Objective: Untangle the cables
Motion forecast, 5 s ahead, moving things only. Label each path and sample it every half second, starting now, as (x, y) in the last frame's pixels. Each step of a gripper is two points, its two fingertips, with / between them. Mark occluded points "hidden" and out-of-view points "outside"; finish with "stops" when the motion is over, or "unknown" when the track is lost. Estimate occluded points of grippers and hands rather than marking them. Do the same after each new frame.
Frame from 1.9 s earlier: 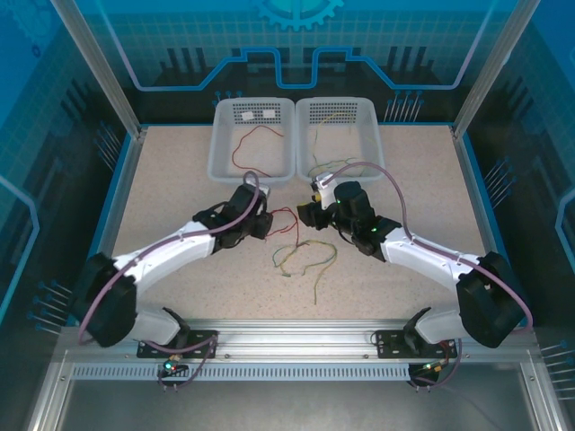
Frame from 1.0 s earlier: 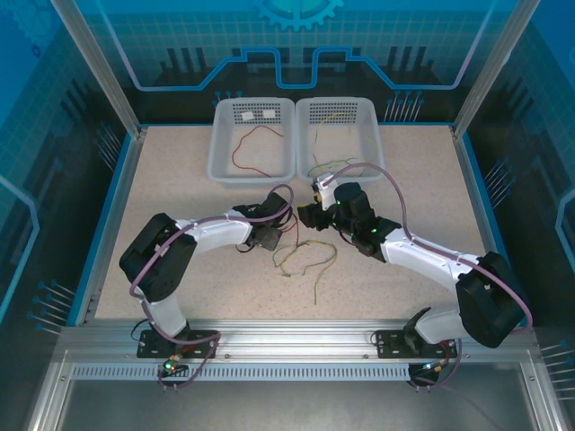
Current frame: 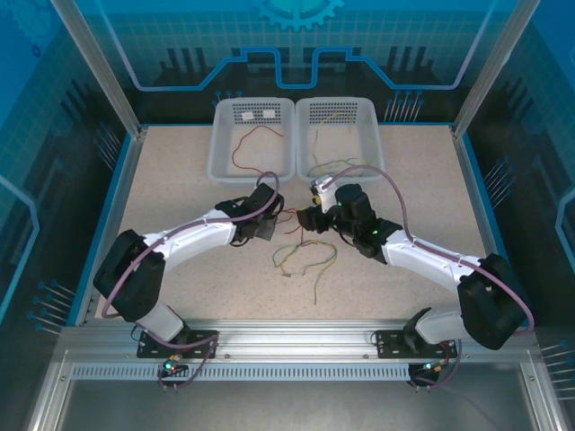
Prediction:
red cable: (287, 219) (280, 203) (273, 190) (263, 185) (242, 194) (221, 204) (210, 190) (212, 144) (238, 118) (257, 133) (260, 142)
red cable: (294, 221) (289, 203) (283, 189) (281, 179) (305, 171) (330, 164) (367, 157) (386, 155) (377, 154) (347, 141) (294, 130)
robot's left gripper: (260, 222)/(260, 223) (259, 199)/(260, 199) (264, 190)/(265, 190) (261, 192)/(261, 192) (238, 187)/(238, 186) (203, 182)/(204, 181) (184, 175)/(185, 175) (189, 107)/(190, 107) (228, 85)/(229, 84) (247, 130)/(252, 129) (220, 143)/(240, 138)
robot's right gripper: (299, 210)/(313, 201) (312, 190)/(328, 185) (277, 190)/(287, 192) (275, 189)/(275, 189) (293, 185)/(293, 185) (347, 172)/(347, 172) (392, 165)/(392, 165) (397, 163)/(397, 163) (391, 164)/(391, 164) (370, 154)/(370, 154) (316, 129)/(316, 129)

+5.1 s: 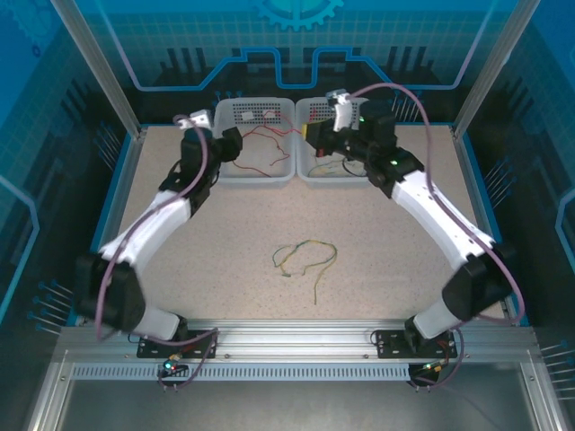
red cable: (282, 128) (268, 138) (253, 148) (254, 152) stops
yellow-green cable: (312, 261) (312, 261) (312, 261) (312, 261) (312, 261) (312, 261) (307, 259) (300, 251) (294, 247) (270, 236) (279, 215)
yellow-green cable: (304, 257) (304, 257) (304, 257) (304, 257) (304, 257) (304, 257) (299, 252) (290, 242) (281, 237) (263, 226) (246, 214)
robot's left gripper: (212, 138)/(233, 132) (243, 215)/(269, 221) (219, 232)/(250, 233) (214, 215)/(245, 210) (257, 227)/(283, 233) (264, 246)/(285, 254) (276, 246)/(277, 246) (280, 226)/(281, 226) (266, 223)/(267, 223) (240, 212)/(241, 212) (235, 208)/(235, 208)
robot's right gripper: (304, 128)/(304, 128) (270, 117)/(270, 117) (257, 147)/(266, 144) (266, 151)/(291, 139) (307, 220)/(320, 207) (306, 258)/(317, 244) (303, 252)/(315, 238) (279, 261)/(292, 240) (278, 243)/(279, 242) (299, 214)/(300, 214) (326, 197)/(327, 196)

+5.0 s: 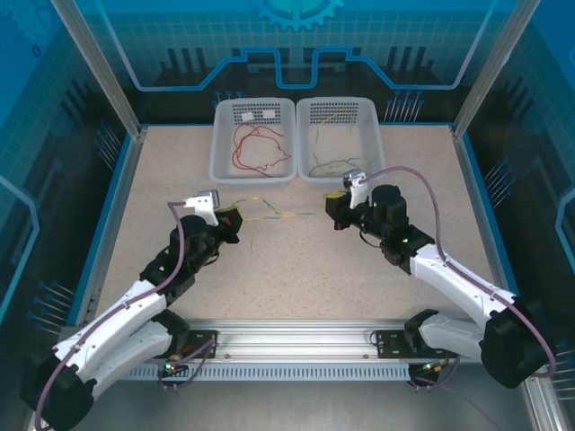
yellow-green cable: (279, 215) (304, 211) (333, 202) (355, 183) (371, 152) (371, 125) (371, 111) (355, 127) (337, 144) (330, 148) (328, 150)
yellow-green cable: (246, 214) (224, 213) (210, 214) (219, 222) (234, 223) (241, 223) stops
robot's left gripper: (235, 208)/(235, 208) (208, 206)/(208, 206) (181, 212)/(182, 212) (211, 210)/(211, 210) (230, 210)/(230, 210) (234, 211)/(235, 211) (237, 210)/(237, 210) (237, 210)/(238, 210) stops
robot's right gripper: (327, 197)/(328, 196) (380, 185)/(381, 185) (423, 184)/(424, 184) (407, 169)/(407, 169) (430, 120)/(431, 120) (429, 90)/(429, 91) (436, 70)/(437, 70) (405, 102)/(406, 102) (366, 126)/(367, 126) (345, 132)/(345, 132) (345, 150)/(347, 150)

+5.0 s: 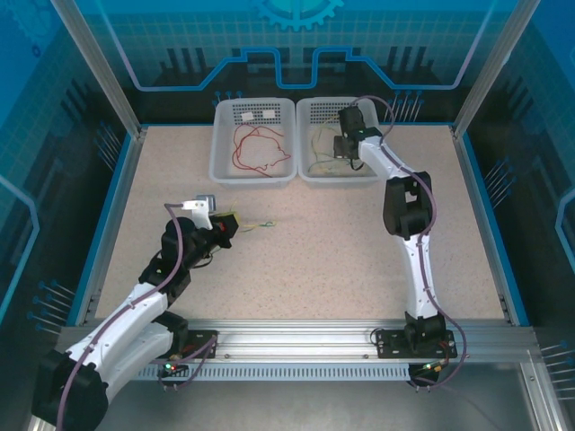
yellow-green cable: (241, 225) (241, 225) (256, 221) (264, 222) (267, 223) (268, 224) (276, 206) (315, 159) (348, 129) (344, 145) (346, 154)
robot's left gripper: (235, 214)/(236, 214) (236, 214)/(237, 214) (252, 208)/(252, 208) (263, 209)/(263, 209) (264, 208)/(264, 209) (263, 207)/(263, 207) (238, 204)/(260, 208) (244, 209)/(266, 220) (267, 219)/(289, 237) (261, 215)/(286, 230) (201, 203)/(235, 202)
robot's right gripper: (345, 150)/(346, 150) (342, 103)/(367, 104) (300, 206)/(314, 185) (290, 226)/(294, 205) (287, 234)/(287, 229) (287, 232)/(287, 231) (292, 215)/(292, 215) (328, 144)/(328, 144) (351, 127)/(351, 127) (343, 134)/(357, 137) (341, 154)/(374, 150)

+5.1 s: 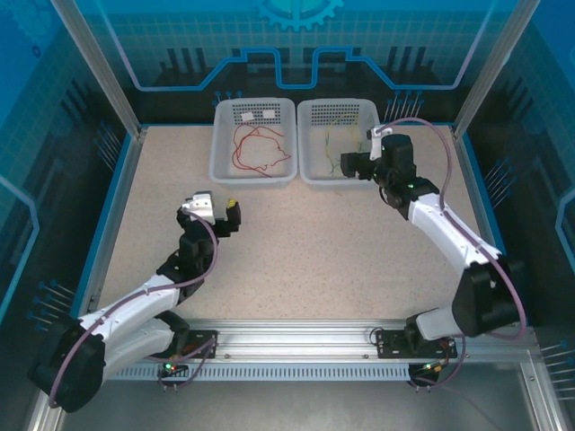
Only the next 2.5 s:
robot's left gripper: (195, 203)/(229, 201) (212, 200)/(245, 201) (207, 200)/(239, 201) (183, 211)/(218, 212) (176, 217)/(208, 214) (186, 199)/(217, 199)
robot's right gripper: (347, 156)/(376, 153) (316, 95)/(337, 99) (326, 125)/(347, 133) (359, 200)/(391, 195) (374, 202)/(406, 199) (375, 201)/(406, 198)

